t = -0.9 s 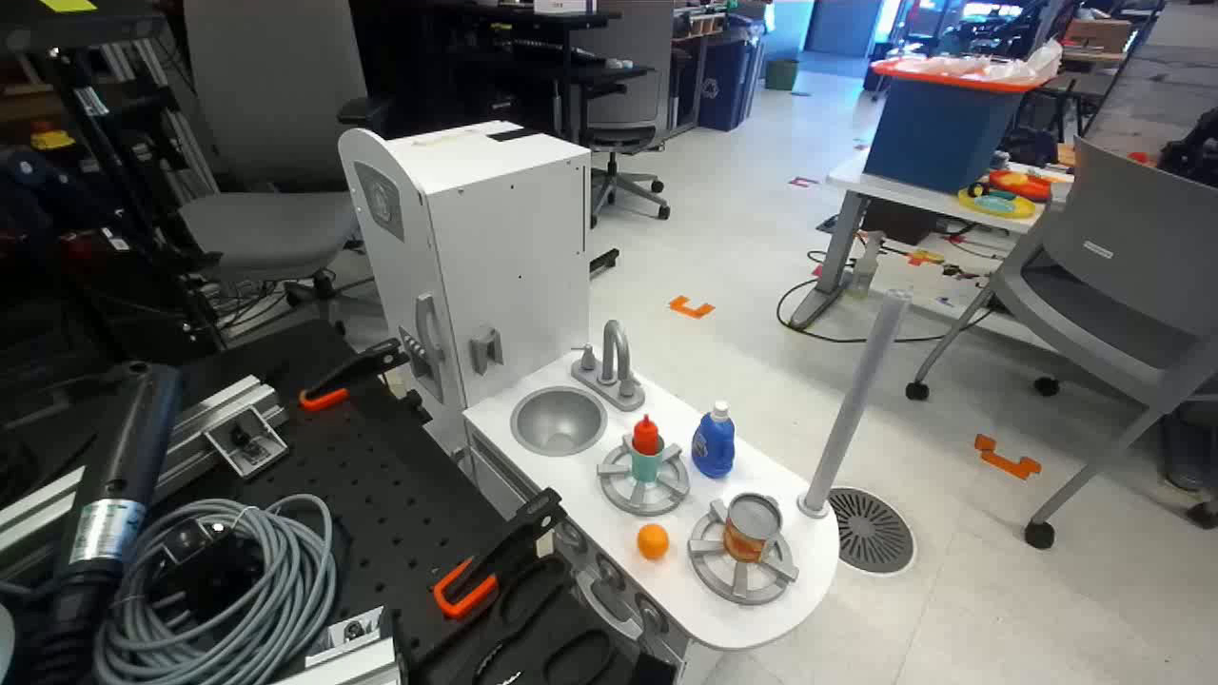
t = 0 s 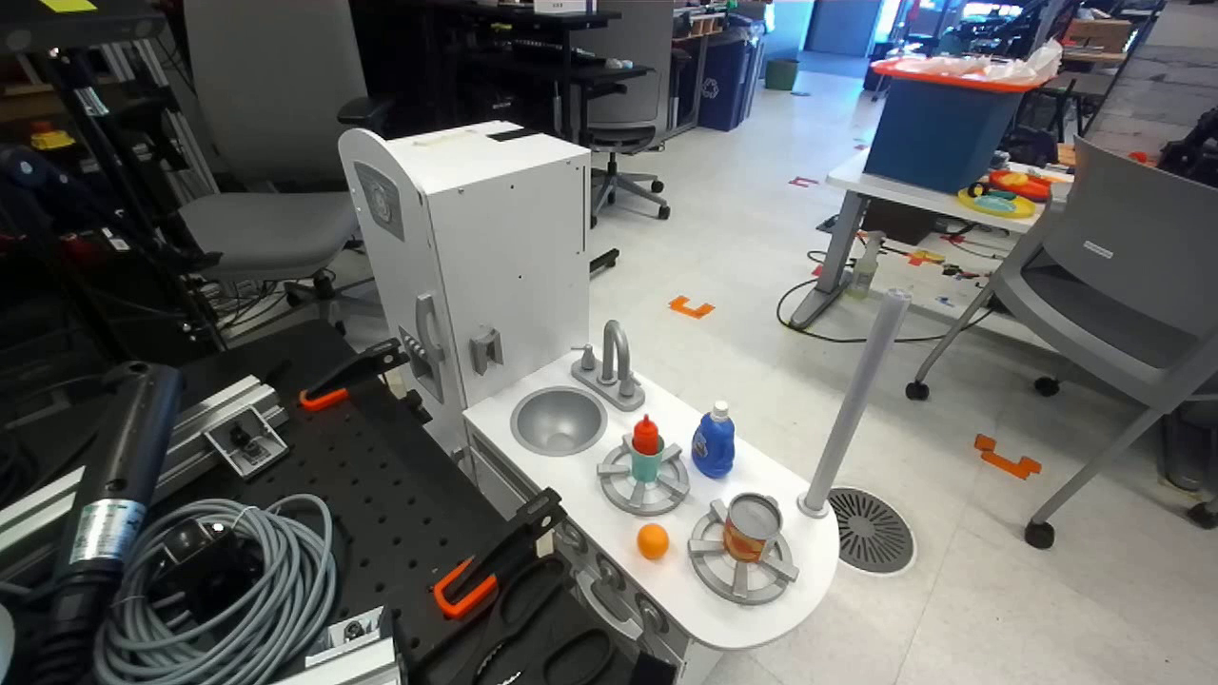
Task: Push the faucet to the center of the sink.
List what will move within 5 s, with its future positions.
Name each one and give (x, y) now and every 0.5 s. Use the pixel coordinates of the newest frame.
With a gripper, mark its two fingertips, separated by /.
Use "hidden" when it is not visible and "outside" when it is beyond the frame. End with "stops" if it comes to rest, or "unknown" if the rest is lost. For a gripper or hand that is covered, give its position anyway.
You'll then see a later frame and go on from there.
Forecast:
gripper: outside outside (649, 111)/(564, 74) (696, 272)/(625, 241) (684, 338)/(620, 318) (664, 352)/(604, 338) (658, 369)/(601, 363) (651, 371)/(597, 372) (630, 368)/(579, 374) (620, 370)/(570, 379) (575, 374)/(526, 383)

